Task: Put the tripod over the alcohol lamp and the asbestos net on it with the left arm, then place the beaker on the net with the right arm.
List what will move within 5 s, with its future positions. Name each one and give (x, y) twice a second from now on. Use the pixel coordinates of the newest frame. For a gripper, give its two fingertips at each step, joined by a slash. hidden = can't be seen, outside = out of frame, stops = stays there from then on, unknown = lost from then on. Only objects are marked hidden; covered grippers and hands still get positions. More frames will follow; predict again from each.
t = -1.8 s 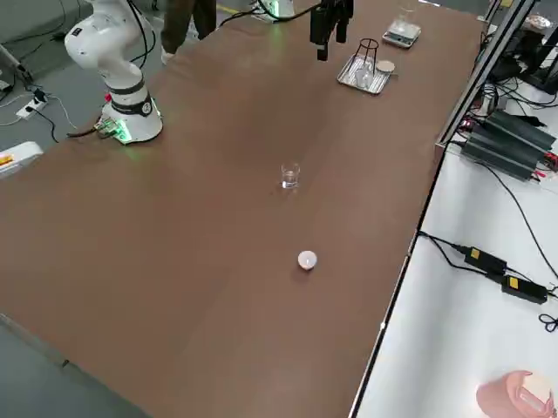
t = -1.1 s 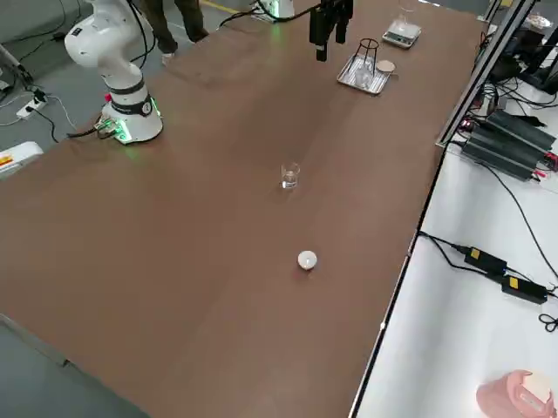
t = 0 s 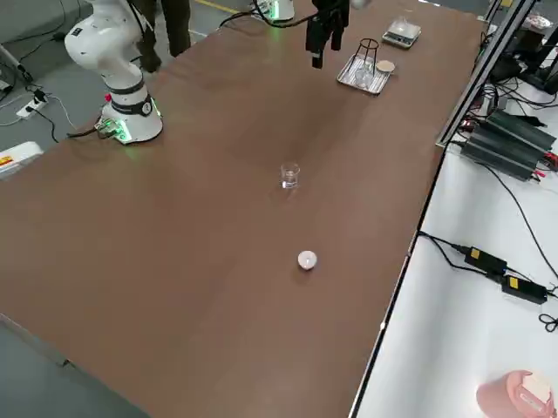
robot's left gripper: outside (383, 28)/(384, 20) (374, 46)/(377, 38) (367, 55)/(370, 49) (366, 61)/(368, 54) (364, 67)/(367, 61) (365, 67)/(367, 62) stops
robot's right gripper: (317, 66)/(334, 50) (317, 66)/(334, 50) (315, 66)/(333, 50) (315, 65)/(332, 50) (312, 66)/(330, 50) (311, 67)/(329, 52) (311, 67)/(329, 51) (311, 67)/(329, 51) (310, 69)/(328, 53) (307, 68)/(326, 53) (304, 66)/(323, 50)

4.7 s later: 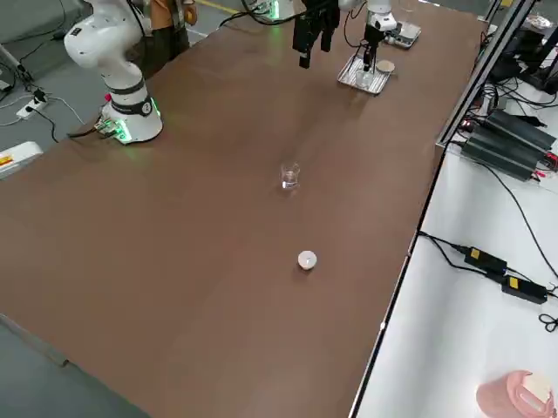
glass alcohol lamp: (364, 75) (364, 75) (364, 75) (366, 72) (360, 70) (341, 78) (323, 85) (311, 90) (311, 92) stops
robot's left gripper: (366, 69)/(368, 66) (367, 69)/(369, 66) (367, 69)/(369, 66) (370, 67)/(371, 64) (366, 58)/(367, 55) (340, 64)/(341, 62) (316, 77)/(317, 74) (313, 87)/(314, 84) (314, 88)/(316, 85) (315, 89)/(318, 81) (343, 67)/(343, 60)

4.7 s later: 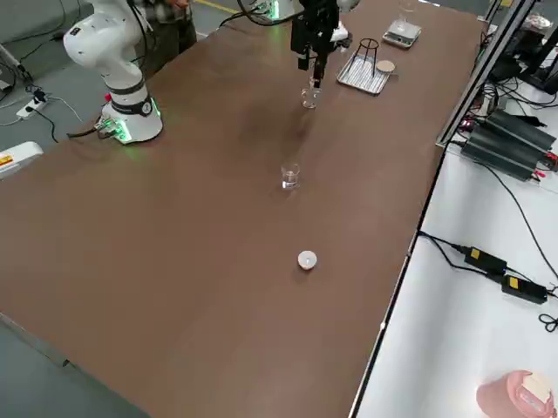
robot's left gripper: (319, 85)/(322, 77) (362, 55)/(361, 49) (377, 42)/(377, 37) (375, 31)/(377, 27) (367, 36)/(369, 32) (362, 37)/(364, 33) (364, 38)/(365, 33) (365, 38)/(366, 34) (364, 42)/(365, 38) stops

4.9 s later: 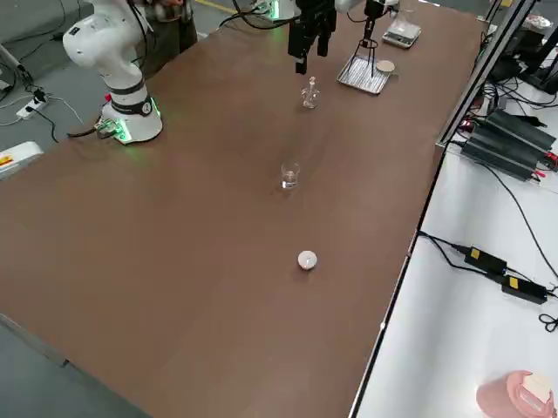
black metal tripod: (364, 57) (363, 55) (362, 52) (357, 52) (337, 61) (317, 71) (312, 76) (310, 81) (310, 85) stops
robot's left gripper: (364, 44)/(365, 42) (366, 43)/(366, 43) (370, 37)/(370, 36) (359, 33)/(359, 32) (333, 38)/(333, 37) (322, 55)/(322, 54) (314, 60)/(314, 59) (314, 64)/(315, 63) (314, 70)/(314, 69) (312, 73)/(312, 72) (313, 75)/(313, 70)

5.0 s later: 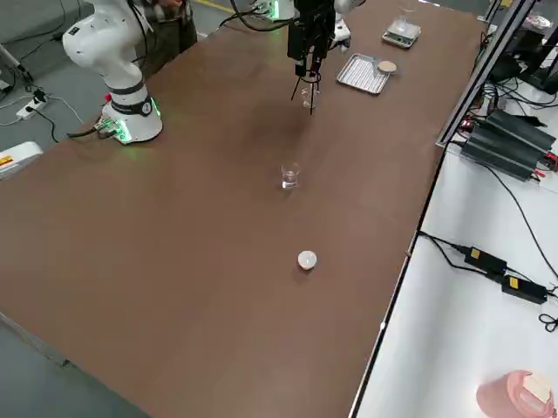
robot's left gripper: (313, 75)/(313, 70) (314, 75)/(315, 69) (313, 69)/(314, 62) (344, 43)/(344, 37) (381, 28)/(381, 23) (404, 18)/(405, 15) (399, 24)/(402, 24) (398, 30)/(403, 32) (399, 29)/(405, 31) (401, 27)/(403, 34) (397, 35)/(401, 45)
robot's right gripper: (301, 74)/(320, 57) (301, 74)/(320, 57) (302, 74)/(321, 57) (316, 65)/(329, 45) (344, 58)/(345, 32) (364, 102)/(346, 79) (368, 124)/(338, 113) (342, 121)/(313, 120) (319, 134)/(293, 127) (311, 147)/(287, 131) (296, 156)/(275, 138)

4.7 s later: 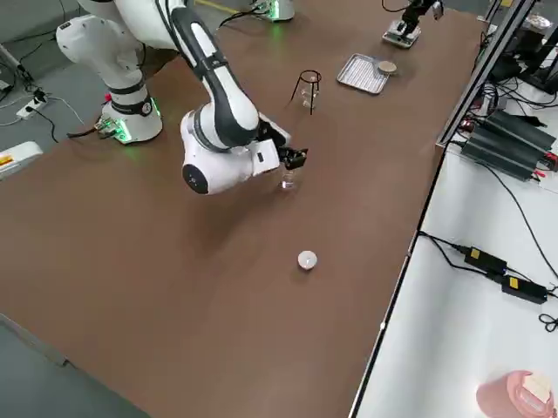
asbestos net with white centre: (387, 67) (387, 67) (387, 67) (387, 67) (386, 67) (386, 67) (384, 68) (382, 68) (380, 67) (378, 62) (375, 57)
robot's left gripper: (399, 29)/(402, 37) (397, 40)/(402, 49) (399, 49)/(404, 57) (398, 54)/(401, 61) (397, 54)/(400, 61) (395, 54)/(398, 61) (394, 56)/(396, 60) (393, 56)/(395, 60) (393, 58)/(394, 59) (389, 56)/(389, 56) (389, 49)/(389, 49)
robot's right gripper: (305, 150)/(283, 133) (295, 159)/(273, 142) (288, 171)/(267, 156) (282, 183)/(262, 169) (286, 188)/(266, 173) (292, 187)/(272, 173) (296, 187)/(276, 172) (300, 187)/(280, 172) stops

